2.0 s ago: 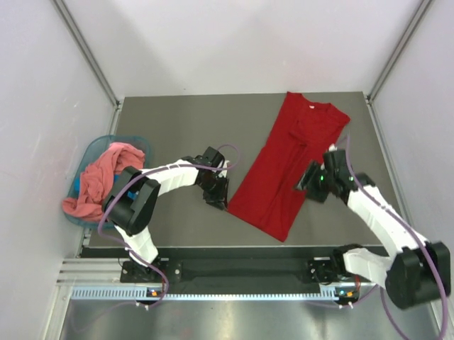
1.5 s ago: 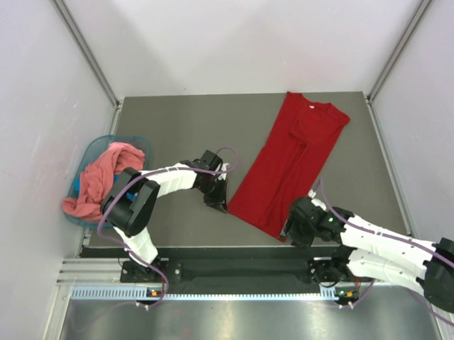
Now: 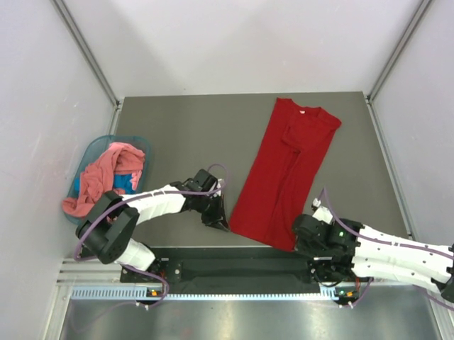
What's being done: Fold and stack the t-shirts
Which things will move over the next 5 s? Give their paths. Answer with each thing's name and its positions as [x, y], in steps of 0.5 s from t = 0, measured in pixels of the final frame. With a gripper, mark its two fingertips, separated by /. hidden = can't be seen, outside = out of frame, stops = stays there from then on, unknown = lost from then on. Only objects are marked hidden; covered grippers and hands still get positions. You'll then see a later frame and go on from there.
red t-shirt: [285, 174] [288, 165] [291, 158] [293, 151] [294, 147] stops
robot's left gripper: [229, 230]/[229, 230] [243, 207]/[243, 207] [255, 165]/[255, 165] [263, 147]/[263, 147] [267, 135]/[267, 135] [269, 132]/[269, 132] [259, 132]/[265, 127] [241, 155]/[249, 153] [247, 172]/[251, 172] [243, 186]/[243, 186] [244, 181]/[248, 181]
robot's right gripper: [295, 248]/[295, 248] [297, 227]/[297, 227] [317, 196]/[317, 196] [327, 171]/[327, 171] [326, 159]/[326, 159] [329, 156]/[329, 156] [327, 150]/[335, 153] [314, 167]/[326, 172] [308, 181]/[320, 187] [311, 184]/[324, 190] [307, 195]/[320, 202]

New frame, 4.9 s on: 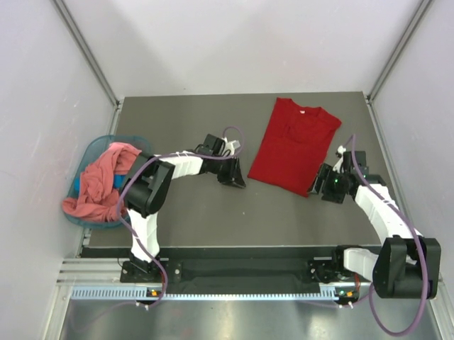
red t-shirt: [294, 147] [294, 147] [291, 151] [289, 155] [287, 160] [279, 168] [273, 174] stops
robot's left gripper: [242, 186]/[245, 186] [249, 169]/[253, 169] [249, 172]/[252, 172] [249, 177]/[249, 177] [243, 190]/[243, 190] [237, 202]/[237, 202] [233, 214]/[235, 214] [246, 154]/[251, 154] [259, 139]/[264, 140] [259, 138]/[265, 139] [265, 134]/[268, 135]
robot's right gripper: [309, 192]/[322, 197] [304, 192]/[315, 198] [304, 190]/[311, 193] [309, 200]/[310, 201] [306, 213]/[309, 215] [308, 214]/[314, 218] [306, 156]/[312, 159] [304, 148]/[310, 150] [298, 155]/[304, 157] [294, 151]/[300, 153] [294, 152]/[300, 154]

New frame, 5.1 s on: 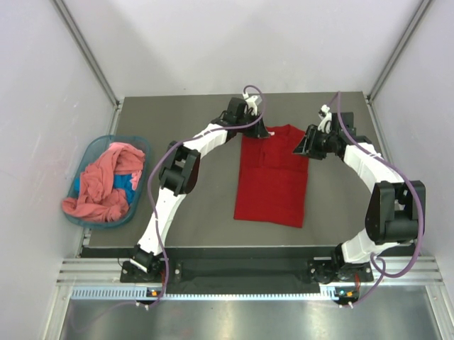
robot's right gripper: [294, 152]/[300, 154] [294, 152]/[300, 154] [301, 153]/[306, 155] [310, 142]/[312, 143] [309, 137]/[311, 139] [304, 130]/[306, 131] [304, 129]/[307, 131] [302, 132]/[306, 134] stops

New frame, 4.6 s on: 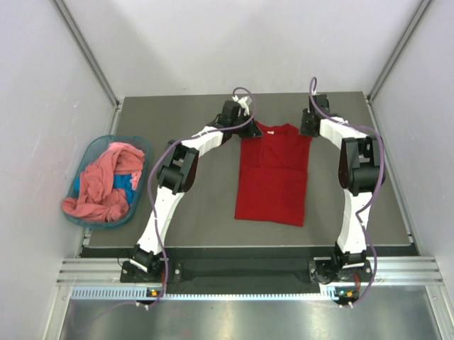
robot's left gripper: [262, 134]/[262, 134] [262, 134]/[262, 134] [262, 134]/[262, 134] [262, 135]/[262, 135] [262, 135]/[262, 135] [261, 135]/[261, 135] [249, 131]/[255, 130] [236, 165]/[242, 164] [242, 176]/[242, 176] [240, 174]/[241, 174] [227, 187]/[232, 186]
robot's right gripper: [301, 133]/[305, 134] [299, 131]/[303, 131] [298, 133]/[303, 133] [298, 135]/[302, 135] [301, 133]/[301, 133] [300, 129]/[300, 129] [296, 126]/[309, 128] [294, 191]/[308, 194] [294, 210]/[306, 215] [295, 213]/[306, 218] [296, 215]/[306, 220]

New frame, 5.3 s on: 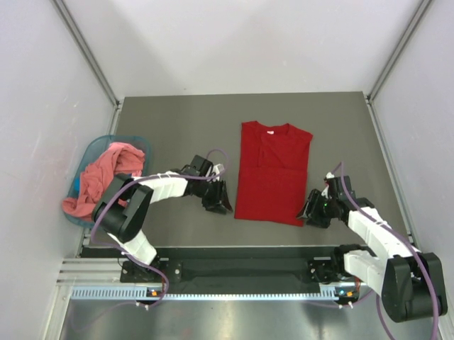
robot's left gripper: [226, 212]/[232, 211] [232, 218]/[238, 216] [235, 219]/[235, 219] [236, 226]/[236, 226] [239, 164]/[245, 164] [254, 129]/[261, 129] [258, 137]/[264, 136] [260, 136]/[264, 135] [263, 136]/[264, 136] [264, 134]/[264, 134] [260, 129]/[260, 129]
robot's right gripper: [298, 217]/[306, 222] [298, 219]/[305, 224] [302, 224]/[302, 224] [305, 224]/[305, 224] [304, 212]/[312, 216] [302, 159]/[310, 163] [296, 163]/[305, 167] stops

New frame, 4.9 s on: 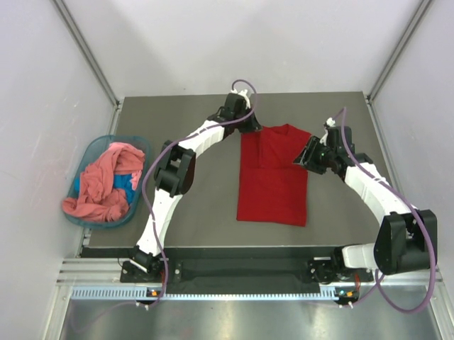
robot's left gripper: [261, 128]/[261, 128] [255, 135]/[255, 135] [254, 137]/[254, 137] [254, 137]/[254, 137] [246, 135]/[249, 134] [250, 145]/[253, 145] [234, 192]/[239, 192] [232, 200]/[239, 199] [232, 210]/[239, 209] [235, 215]/[242, 214] [239, 218]/[239, 218]
robot's right gripper: [295, 162]/[303, 166] [302, 156]/[309, 159] [311, 137]/[313, 138] [307, 133]/[308, 134] [309, 131]/[312, 133] [304, 139]/[310, 141] [302, 192]/[313, 197] [299, 199]/[309, 203] [298, 211]/[309, 217] [297, 217]/[306, 223] [304, 220]/[304, 220]

